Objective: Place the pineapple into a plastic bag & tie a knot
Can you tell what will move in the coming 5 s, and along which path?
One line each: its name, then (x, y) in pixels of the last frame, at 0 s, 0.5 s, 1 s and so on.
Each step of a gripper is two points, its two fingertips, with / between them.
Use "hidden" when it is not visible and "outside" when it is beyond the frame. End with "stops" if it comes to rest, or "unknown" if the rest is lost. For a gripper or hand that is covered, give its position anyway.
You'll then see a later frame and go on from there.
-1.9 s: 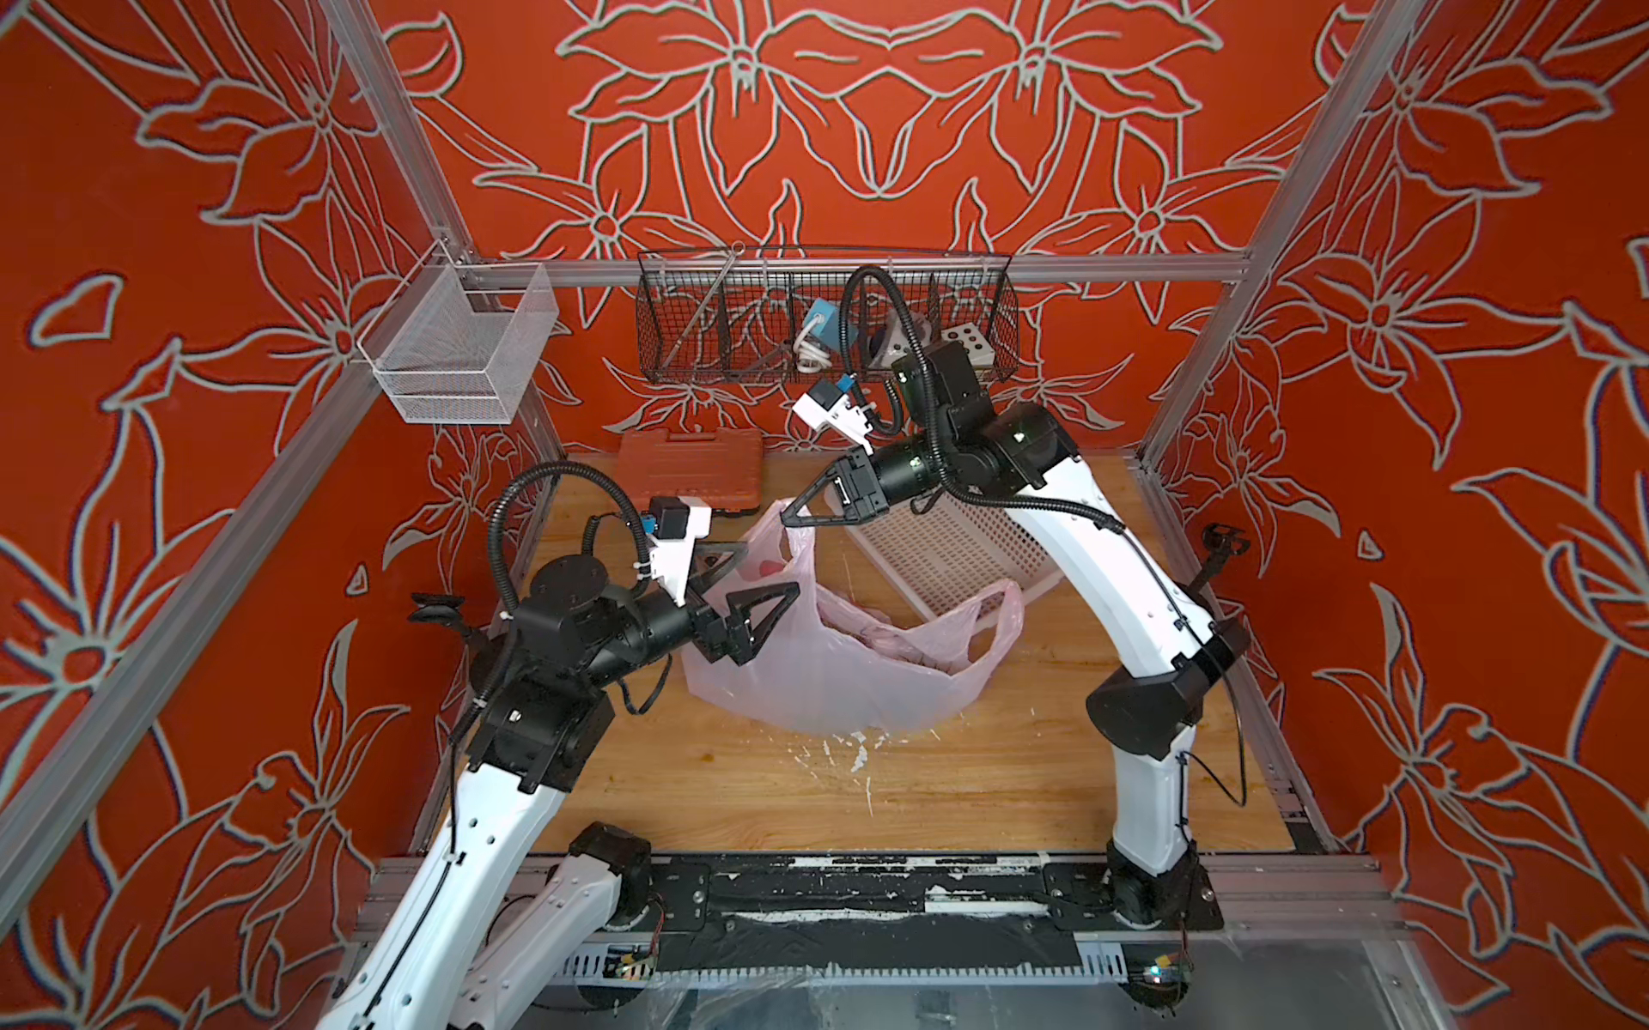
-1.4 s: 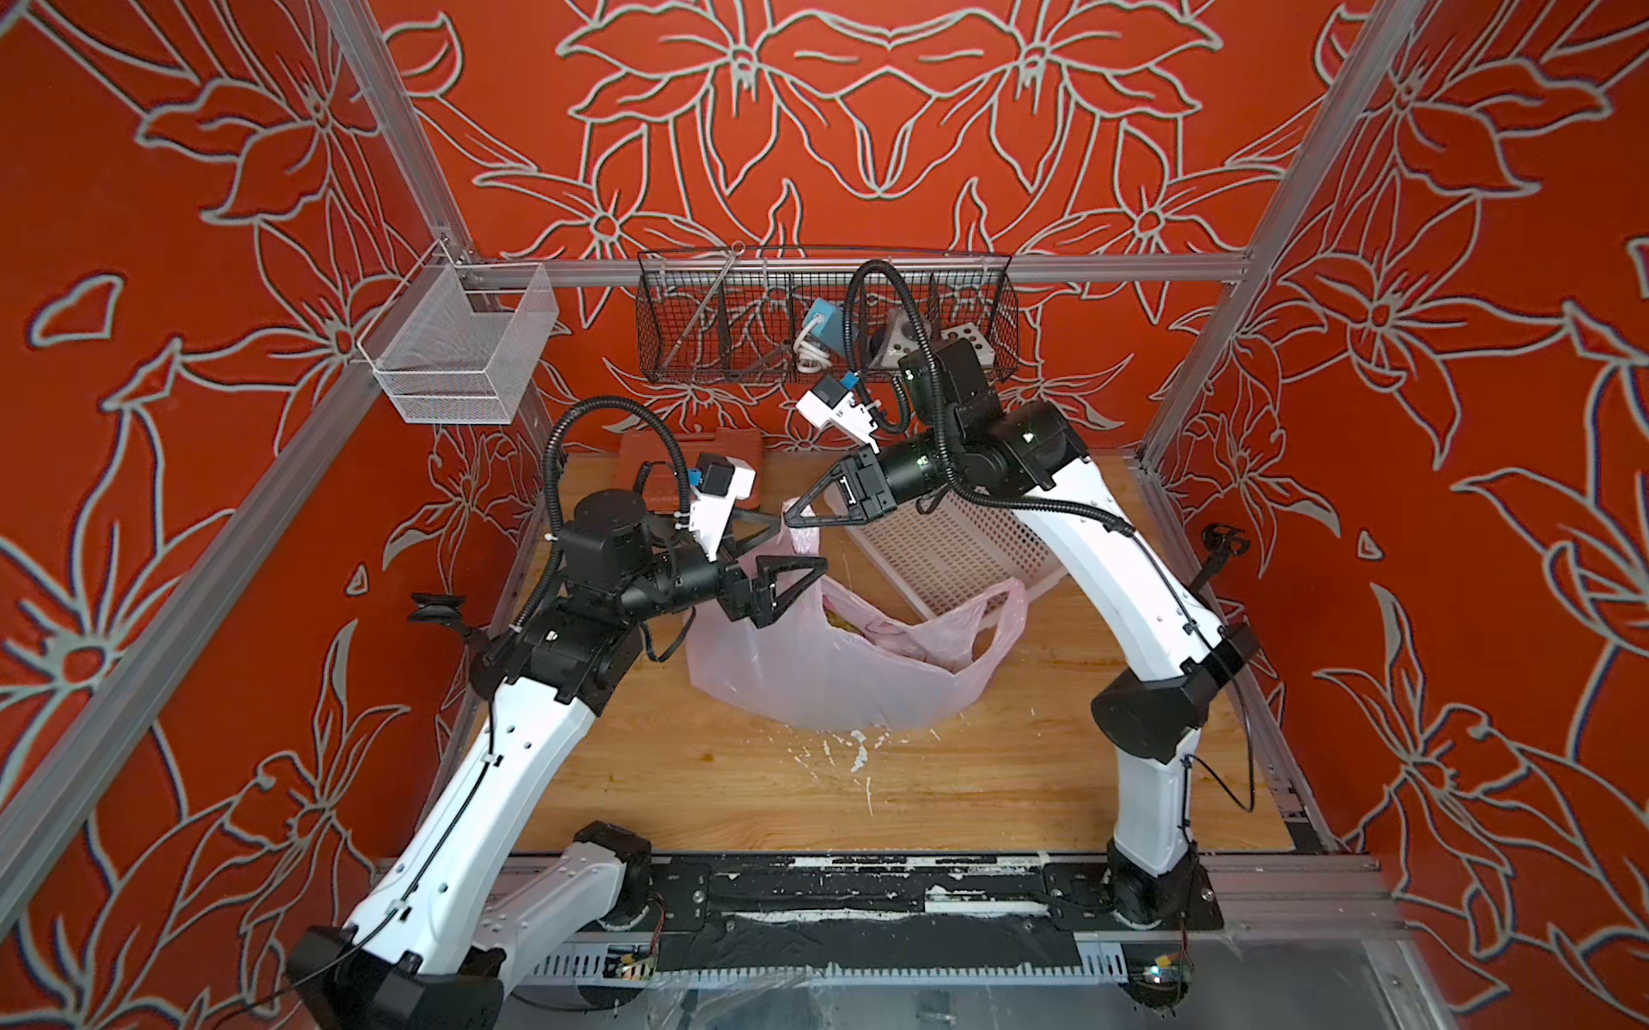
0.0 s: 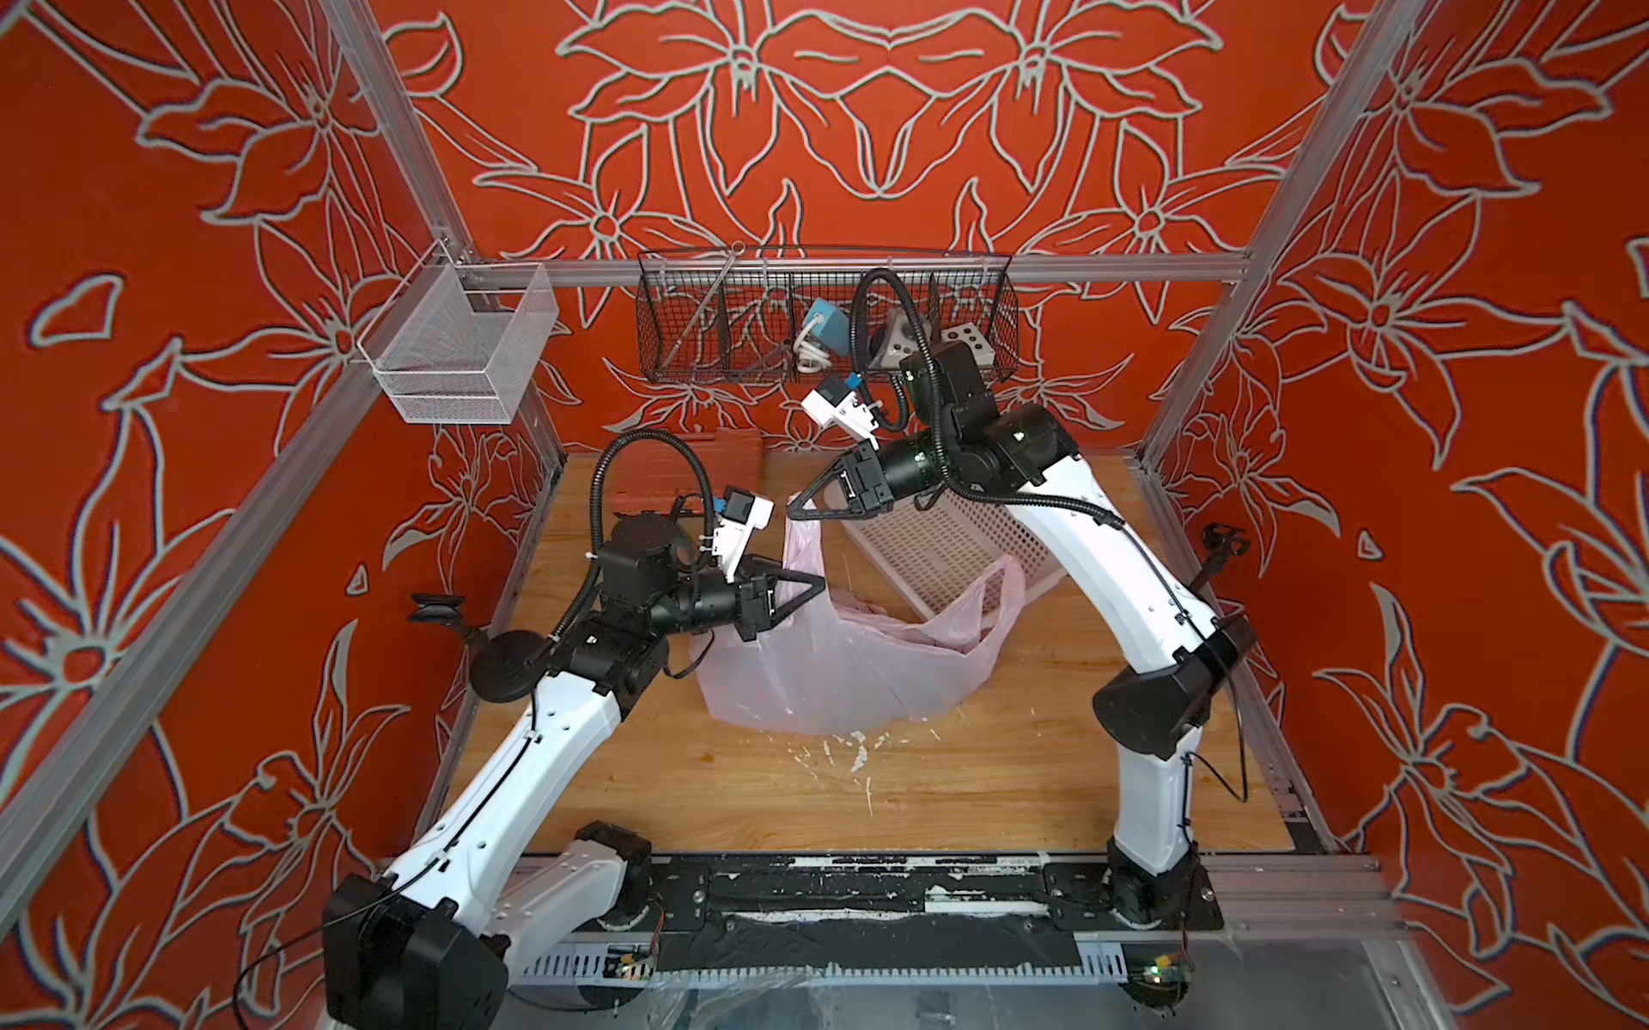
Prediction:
pink plastic bag: (845, 657) (845, 662) (845, 662) (853, 663) (873, 667) (885, 676) (871, 699) (874, 694) (875, 695) (872, 706) (870, 715)
pineapple: hidden hidden hidden hidden hidden (890, 677) (887, 713) (888, 697) (887, 696) (882, 716) (879, 730)
robot's left gripper: (819, 580)/(824, 586) (821, 583)/(821, 583) (815, 583)/(816, 583) (815, 585)/(816, 585) (799, 576)/(799, 576) (812, 599)/(812, 599) (840, 618)/(840, 618) (838, 609)/(838, 609) (837, 616)/(838, 616) (838, 643)/(838, 644) (855, 648)/(856, 648)
robot's right gripper: (792, 511)/(792, 511) (828, 503)/(844, 505) (1027, 555)/(1070, 567) (991, 567)/(1011, 579) (1016, 503)/(1016, 503) (940, 533)/(940, 533) (879, 580)/(879, 580) (864, 521)/(864, 521) (866, 559)/(866, 559) (891, 603)/(891, 603) (857, 625)/(857, 625)

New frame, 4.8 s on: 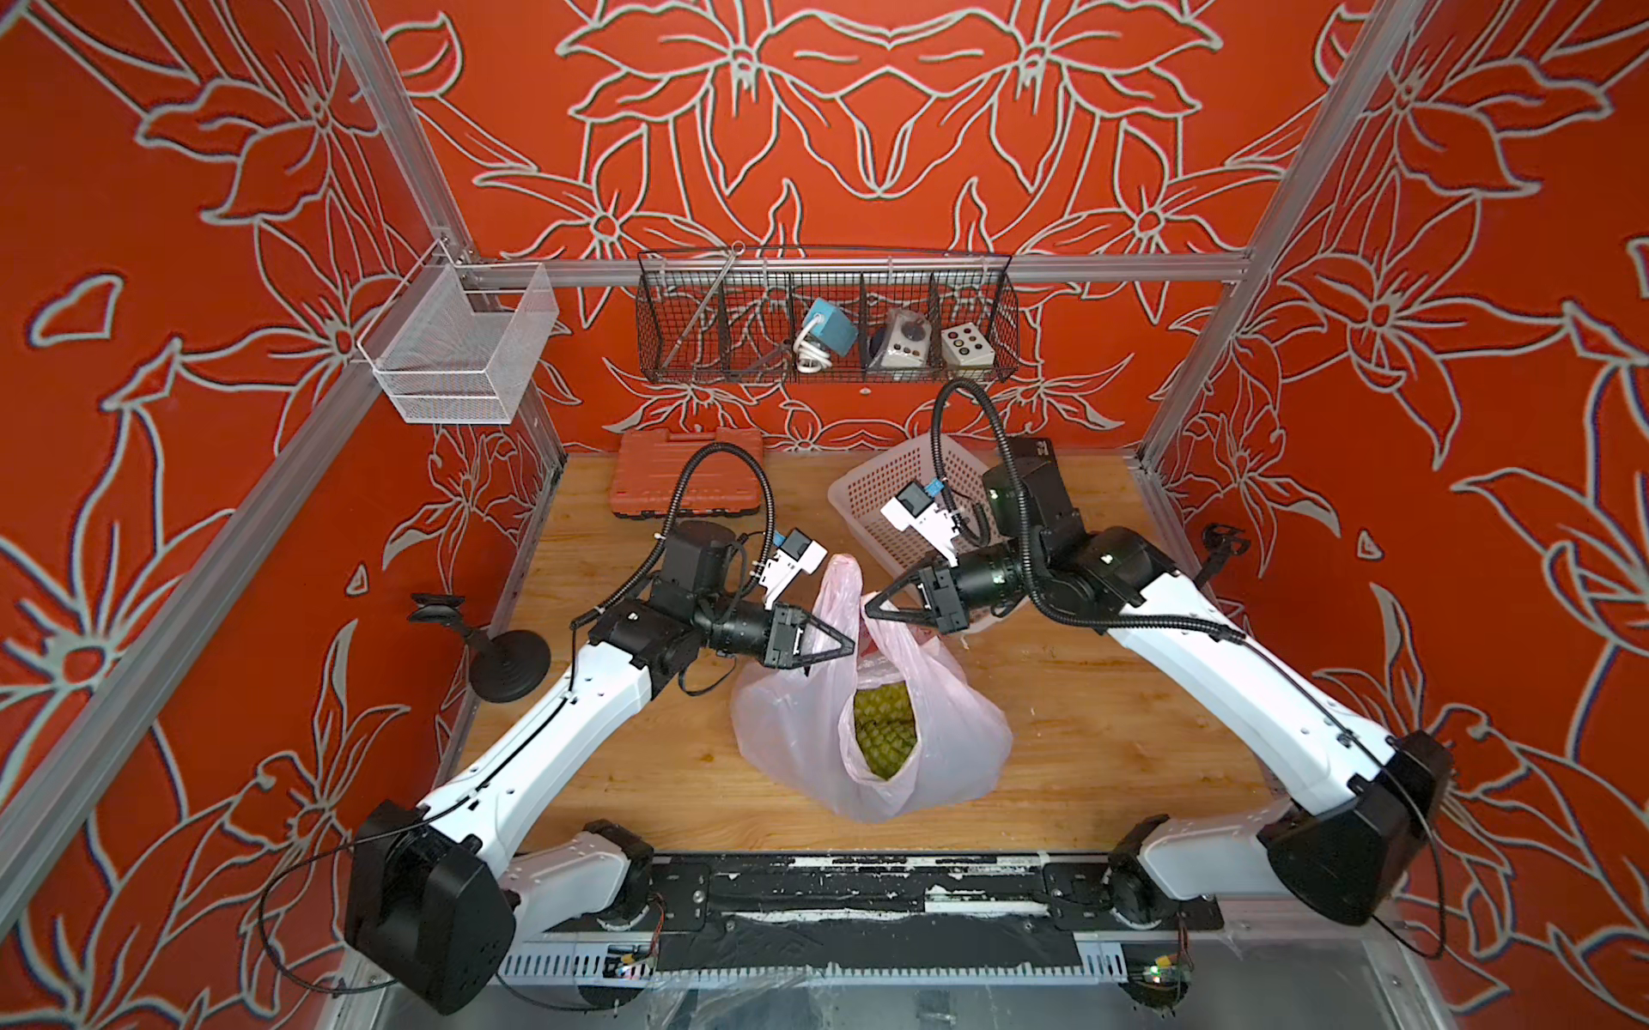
robot's left gripper: (852, 649)/(852, 650) (867, 649)/(867, 649) (867, 656)/(867, 656) (862, 677)/(862, 677) (870, 703)/(870, 704) (871, 696)/(875, 698) (870, 700)/(877, 705) (875, 671)/(883, 675) stops
robot's right gripper: (867, 611)/(867, 611) (835, 625)/(835, 625) (831, 623)/(831, 623) (844, 635)/(844, 635) (861, 659)/(861, 659) (840, 650)/(840, 650) (833, 646)/(833, 645) (832, 631)/(832, 631) (845, 629)/(852, 618) (892, 579)/(903, 572) (856, 606)/(858, 605)

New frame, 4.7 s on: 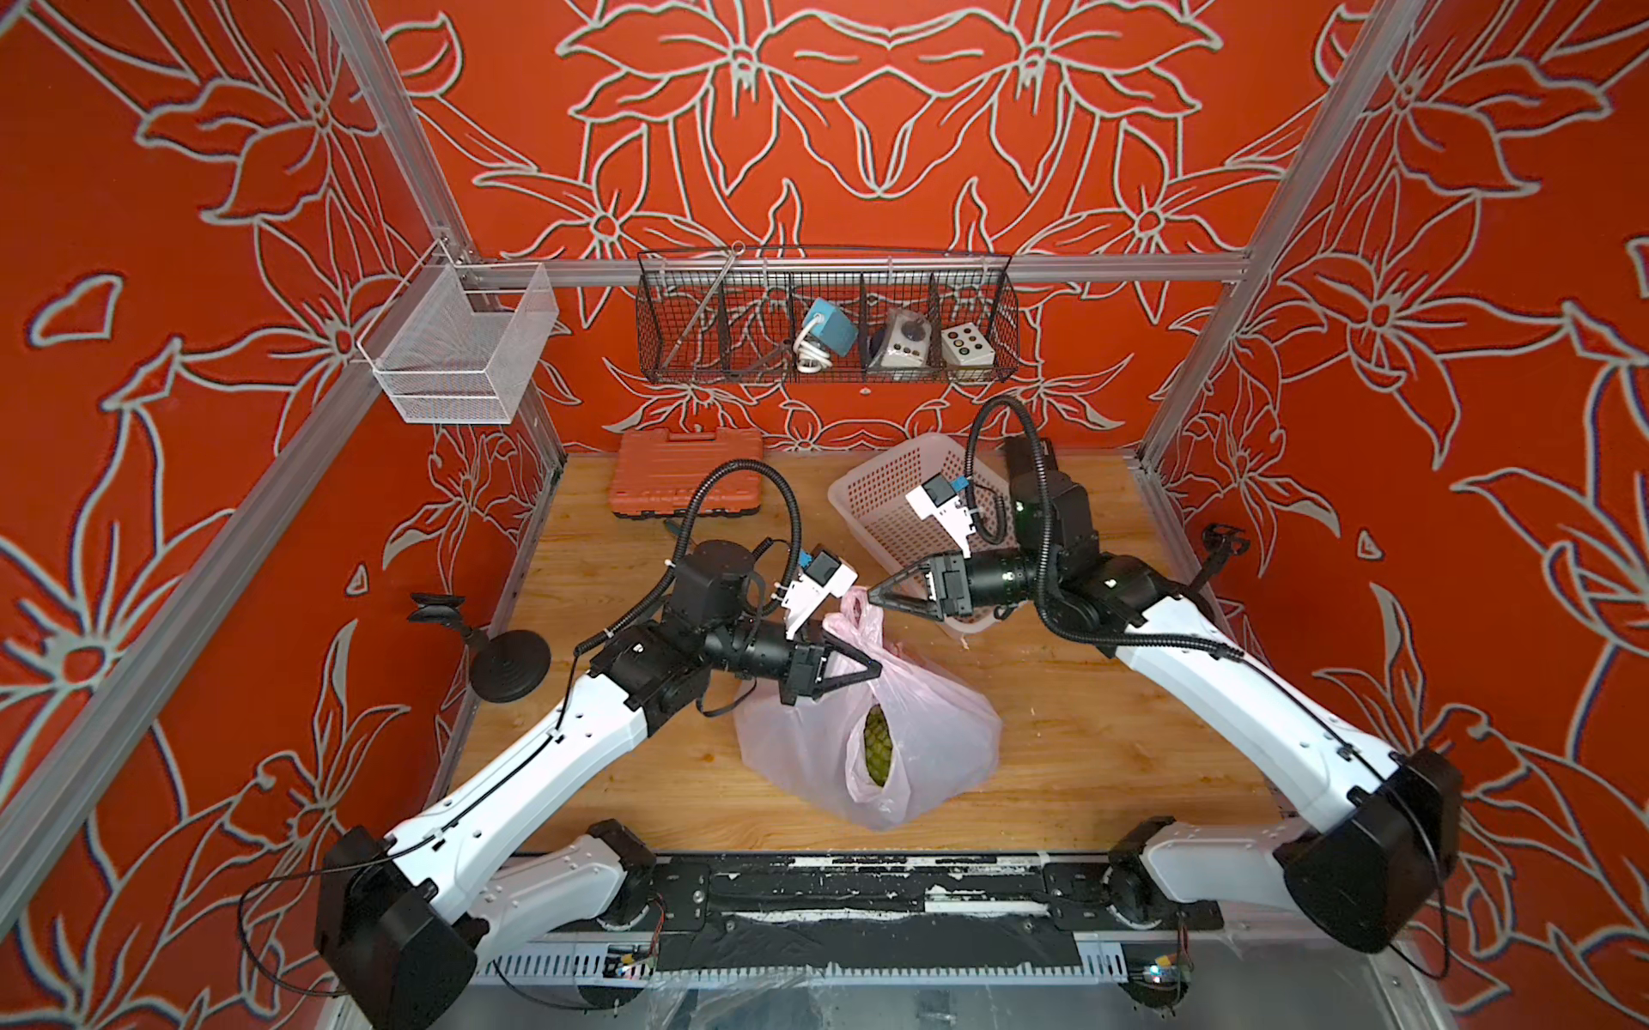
robot's right gripper: (869, 597)/(878, 593) (858, 605)/(858, 605) (908, 631)/(908, 631) (886, 697)/(886, 697) (852, 676)/(852, 676) (849, 668)/(849, 668) (850, 667)/(850, 667) (853, 668)/(853, 668) (856, 674)/(856, 674) (876, 691)/(894, 657) (898, 681)/(915, 638)

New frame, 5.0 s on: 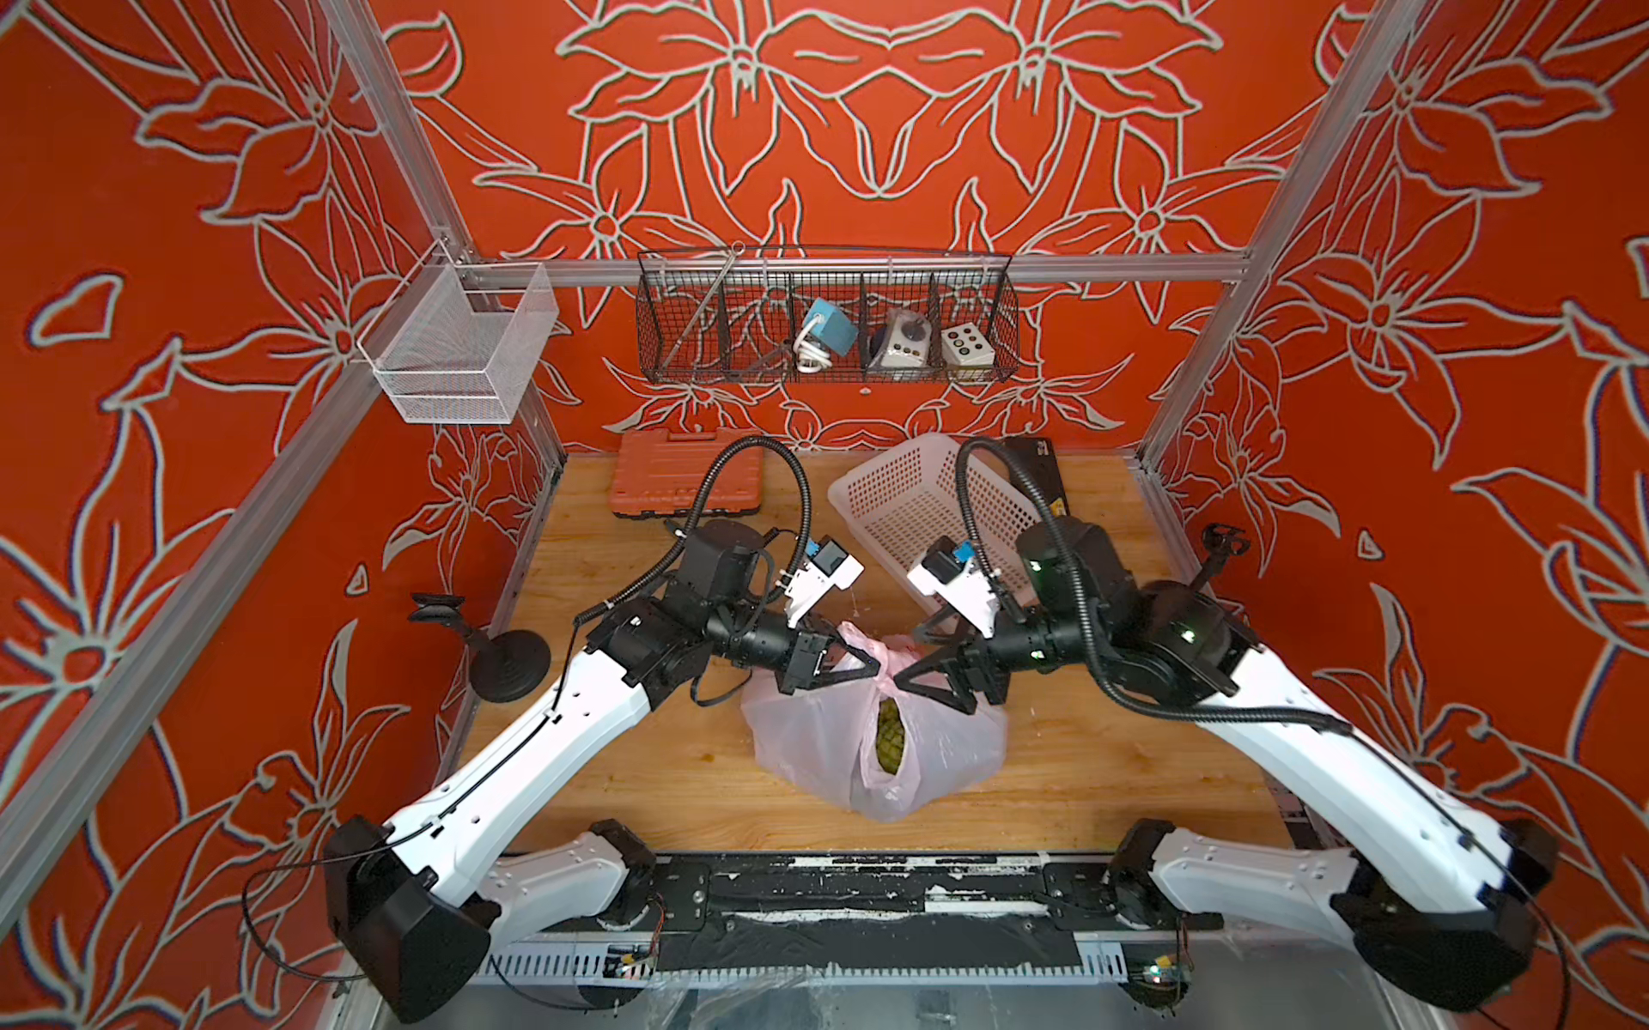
pineapple: (884, 736) (885, 736) (881, 735) (877, 728) (873, 714) (884, 705) stops
robot's left gripper: (877, 670)/(877, 671) (878, 675)/(878, 676) (877, 679)/(877, 679) (865, 671)/(865, 671) (861, 660)/(862, 660) (822, 641)/(843, 655) (832, 660)/(861, 673) (850, 682)/(879, 707) (867, 680)/(876, 686) (851, 668)/(852, 669) (862, 687)/(863, 688)
robot's right gripper: (898, 680)/(915, 638) (889, 694)/(899, 669) (880, 685)/(880, 684) (874, 664)/(874, 664) (873, 629)/(873, 628) (900, 627)/(900, 627) (897, 636)/(897, 636) (886, 645)/(886, 645) (883, 656)/(884, 656) (900, 663)/(901, 662) (888, 634)/(888, 634)

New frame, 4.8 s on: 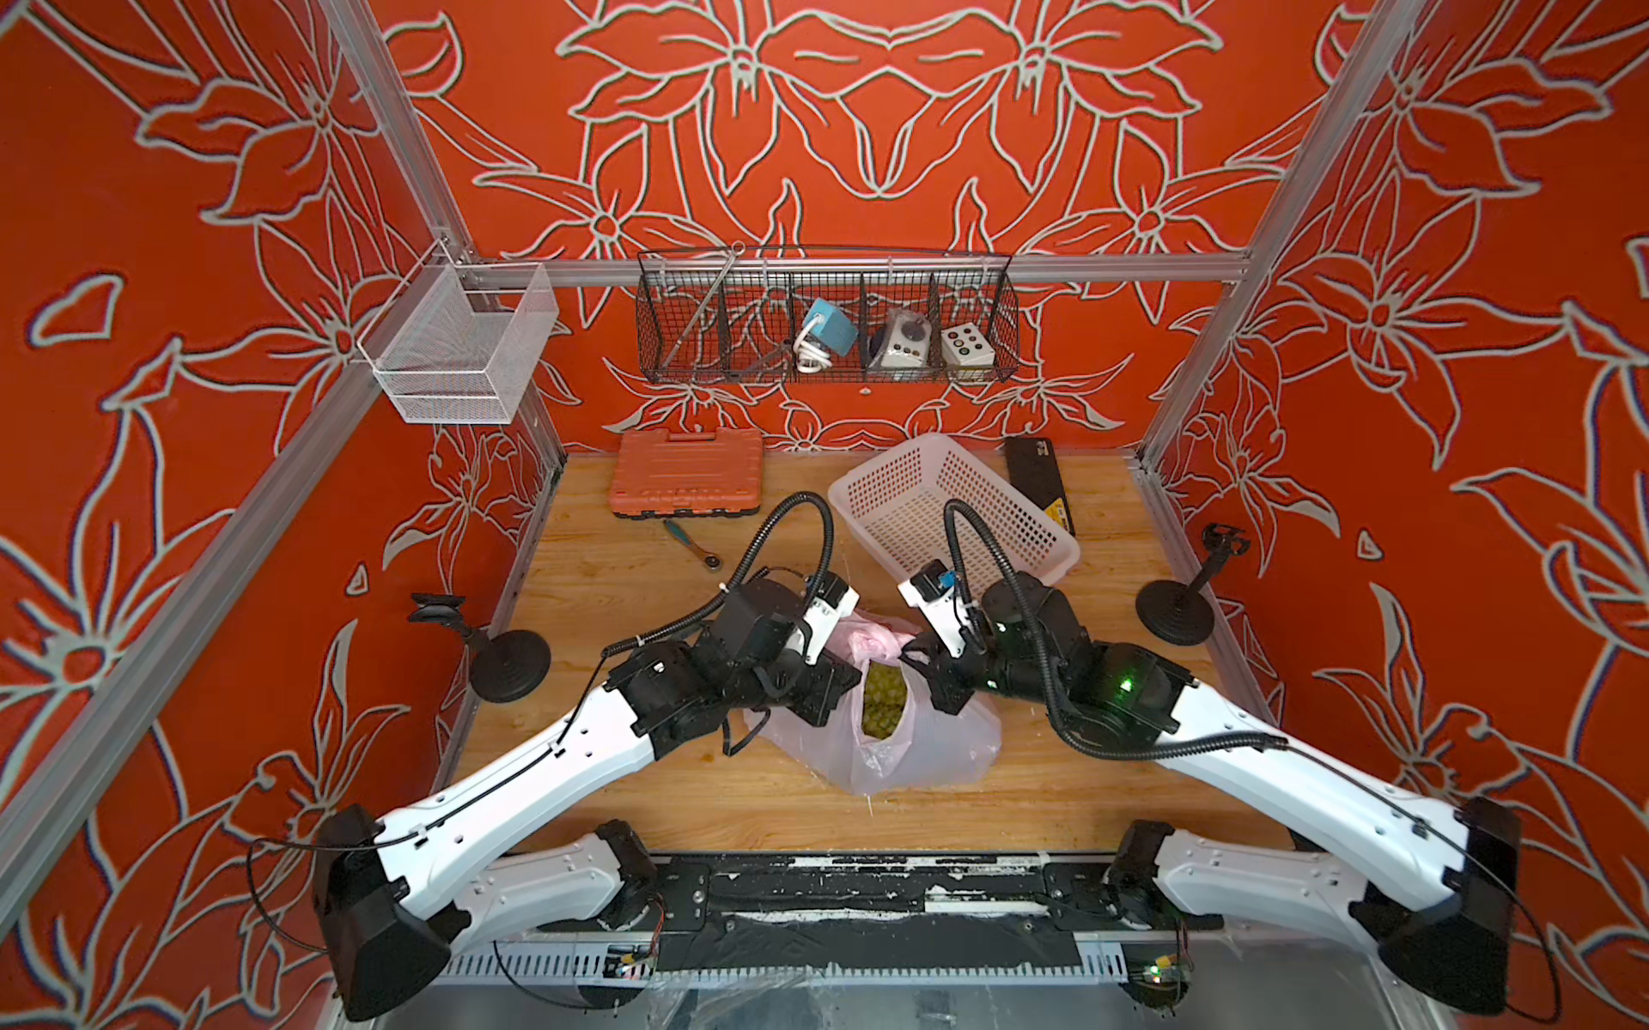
pink plastic bag: (881, 716) (872, 715) (862, 714) (859, 716) (855, 729) stops
robot's left gripper: (859, 678)/(860, 678) (867, 691)/(868, 691) (773, 642)/(788, 652) (829, 679)/(830, 680) (823, 658)/(824, 659) (826, 665)/(841, 677) (820, 671)/(836, 689) (829, 667)/(846, 686) (838, 663)/(851, 679) stops
robot's right gripper: (896, 649)/(897, 649) (867, 615)/(867, 615) (856, 601)/(856, 601) (856, 611)/(857, 611) (844, 633)/(844, 633) (839, 645)/(839, 645) (834, 656)/(834, 656) (831, 665)/(831, 665) (831, 670)/(831, 670) (835, 674)/(835, 674) (864, 676)/(869, 661)

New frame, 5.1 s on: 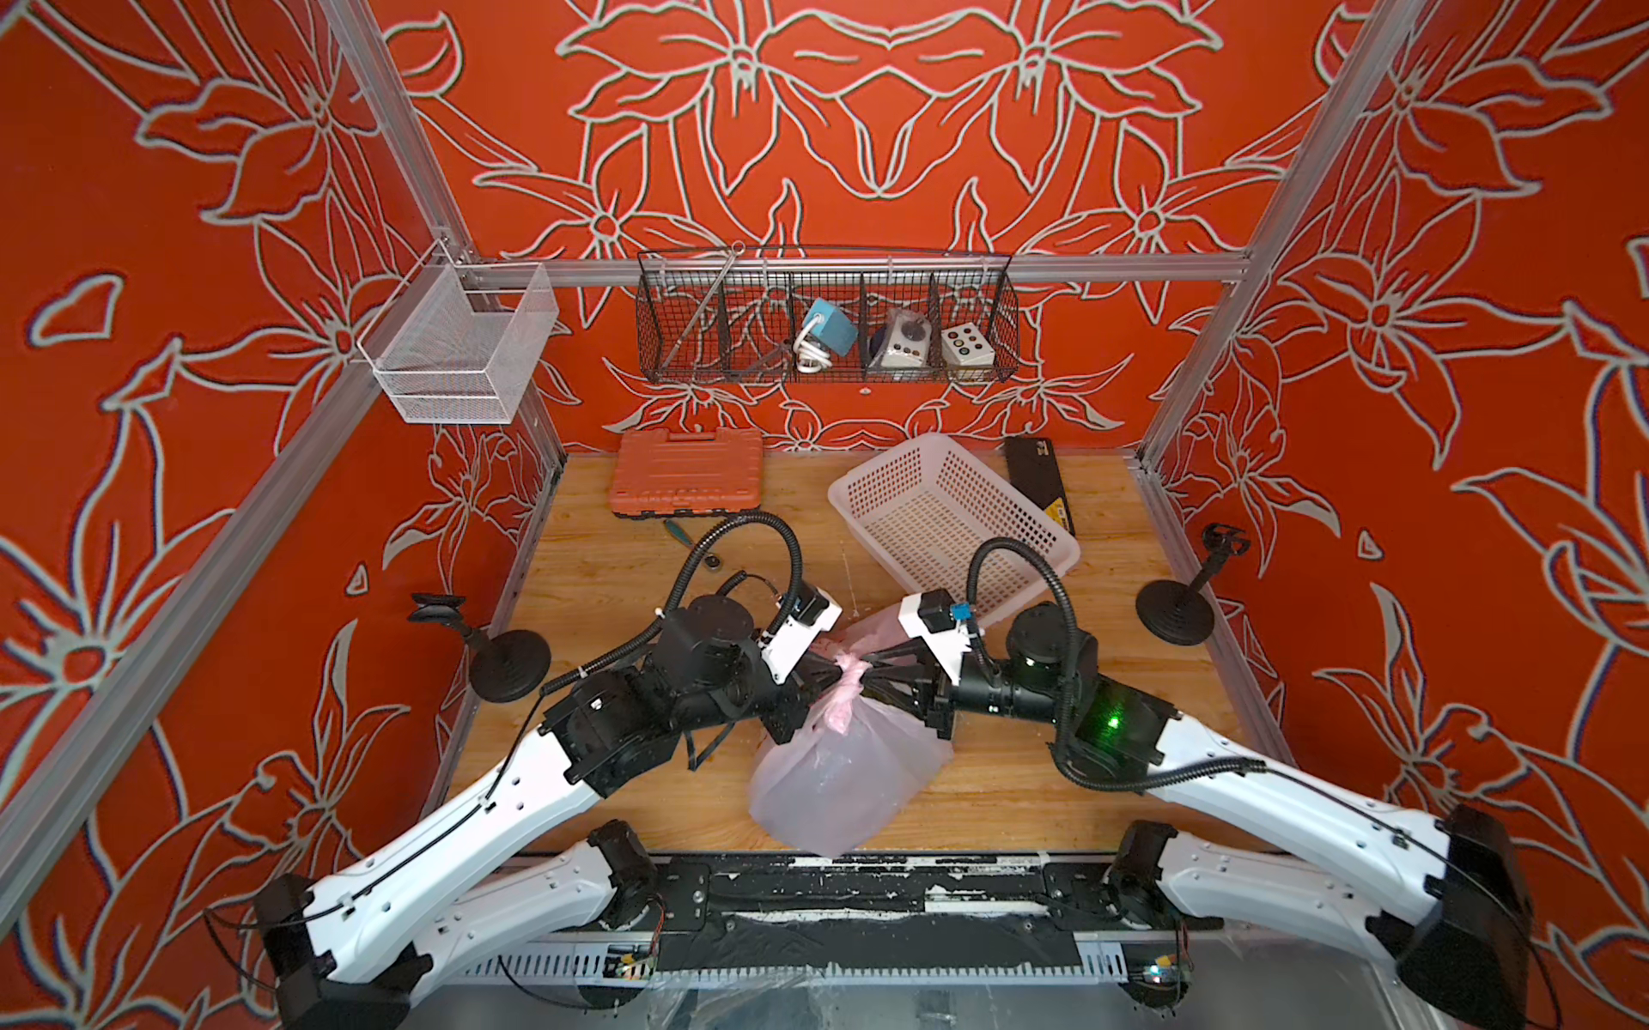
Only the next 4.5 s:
robot's left gripper: (842, 673)/(842, 674) (839, 671)/(840, 672) (790, 640)/(817, 665) (792, 667)/(816, 691) (809, 665)/(831, 692) (819, 663)/(836, 686) stops
robot's right gripper: (858, 677)/(862, 664) (836, 669)/(836, 669) (831, 661)/(831, 661) (831, 662)/(831, 662) (830, 666)/(830, 666) (829, 671)/(829, 671) (845, 677)/(851, 659) (904, 704)/(917, 672) (866, 719)/(876, 695) (846, 724)/(854, 705)

